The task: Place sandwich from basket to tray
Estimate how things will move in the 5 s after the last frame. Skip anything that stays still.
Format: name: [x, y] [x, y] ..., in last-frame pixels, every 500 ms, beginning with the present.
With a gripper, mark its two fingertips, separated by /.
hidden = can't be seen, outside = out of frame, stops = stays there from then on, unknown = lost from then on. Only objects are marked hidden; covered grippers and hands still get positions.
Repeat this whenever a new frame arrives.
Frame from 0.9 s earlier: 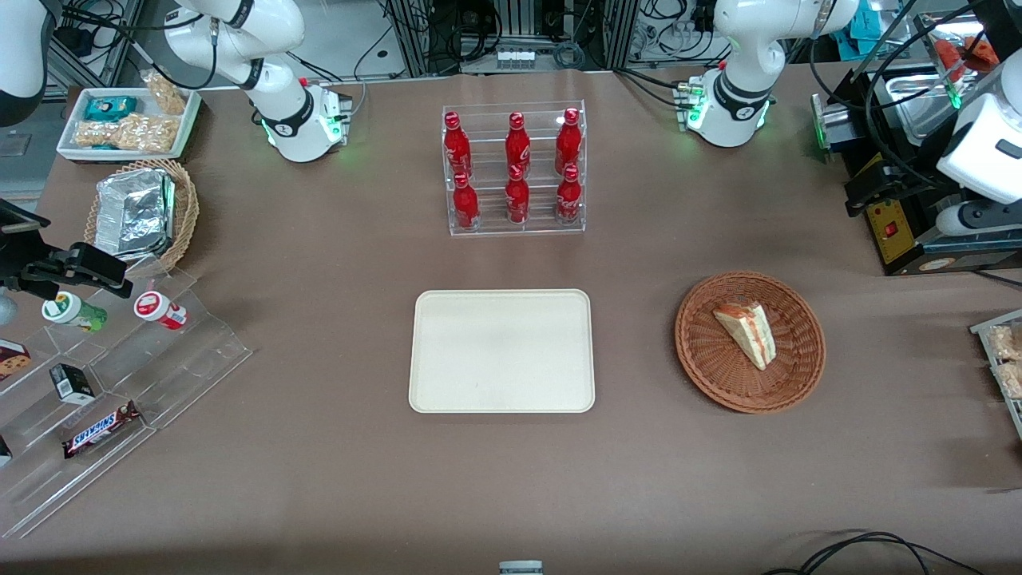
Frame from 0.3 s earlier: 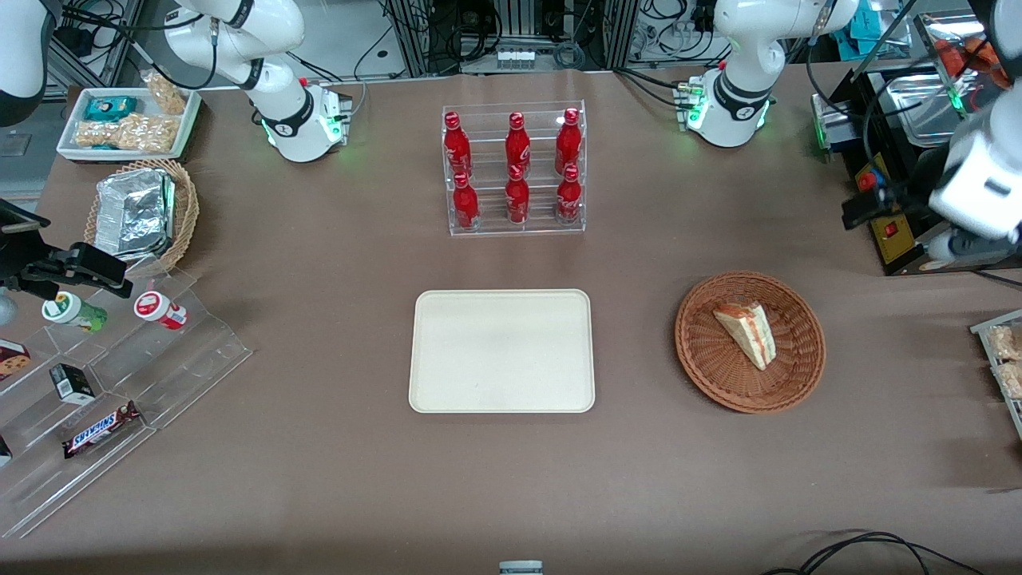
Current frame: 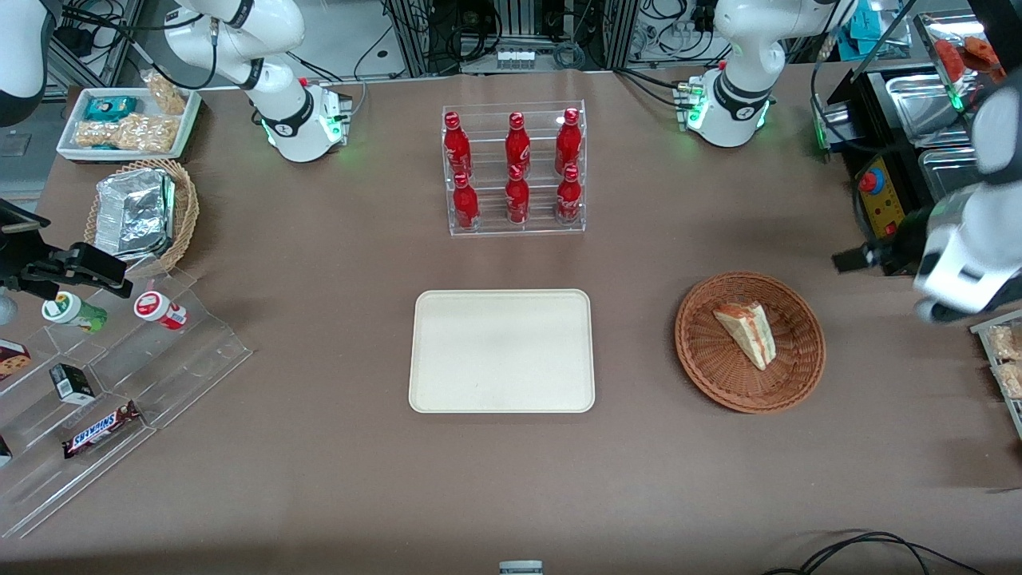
triangular sandwich: [747, 334] [747, 334] [747, 334] [747, 334] [748, 334] [754, 337] [703, 328] [598, 330] [524, 330] [508, 329] [505, 328]
gripper: [837, 261]/[892, 242] [791, 316]/[833, 291] [765, 328]/[800, 306] [754, 334]/[789, 310] [736, 332]/[766, 311] [748, 333]/[758, 325] [710, 322]/[717, 319] [589, 312]/[597, 311] [523, 316]/[531, 316] [504, 318]/[518, 318] [480, 333]/[520, 327]

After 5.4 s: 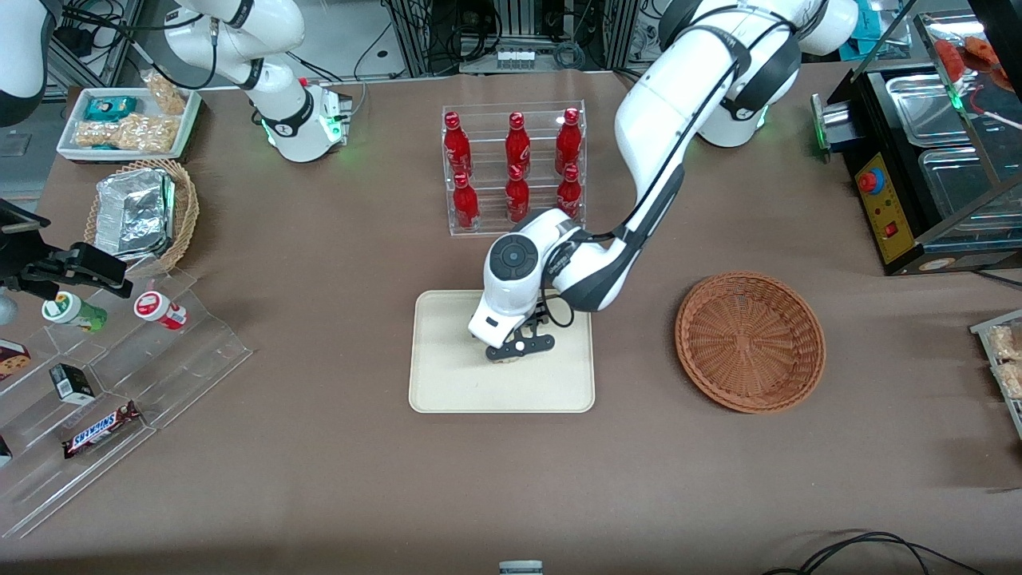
gripper: [489, 337]/[530, 329] [521, 336]/[567, 321] [667, 296]/[721, 280] [799, 247]/[860, 234] [850, 232]/[914, 215] [854, 189]/[920, 176] [866, 191]/[933, 180] [873, 189]/[941, 179] [879, 193]/[948, 183] [873, 210]/[941, 201] [852, 210]/[921, 204]

